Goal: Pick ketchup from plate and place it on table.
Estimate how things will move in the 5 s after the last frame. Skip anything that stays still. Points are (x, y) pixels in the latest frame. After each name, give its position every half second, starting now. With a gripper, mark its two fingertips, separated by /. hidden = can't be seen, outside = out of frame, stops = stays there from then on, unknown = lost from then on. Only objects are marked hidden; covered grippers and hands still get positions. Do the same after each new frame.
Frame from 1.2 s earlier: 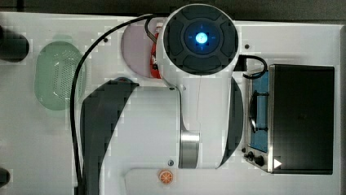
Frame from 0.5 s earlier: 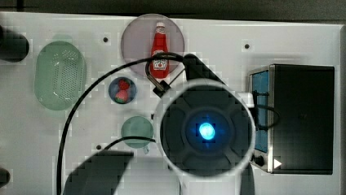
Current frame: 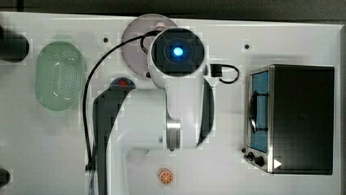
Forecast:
red ketchup bottle: (159, 53) (159, 53) (159, 53) hidden hidden hidden hidden hidden (193, 81) (193, 100) (188, 119)
gripper: (184, 94)/(160, 73) (176, 82)/(155, 66) (173, 75)/(151, 69) (173, 63)/(151, 61) (171, 55)/(150, 55) (166, 54)/(150, 54) (168, 55)/(152, 54) (172, 45)/(152, 44) (192, 64)/(169, 60) (195, 116)/(176, 112) (196, 126)/(180, 122)

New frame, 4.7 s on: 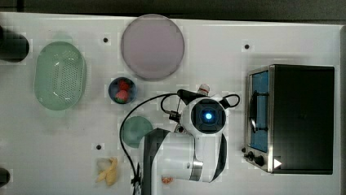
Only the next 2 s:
red ketchup bottle: (193, 117) (185, 120) (177, 124) stops
gripper: (199, 123)/(181, 119) (196, 127)/(176, 122) (195, 121)/(173, 114) (201, 117)/(176, 99) (208, 136)/(180, 108)

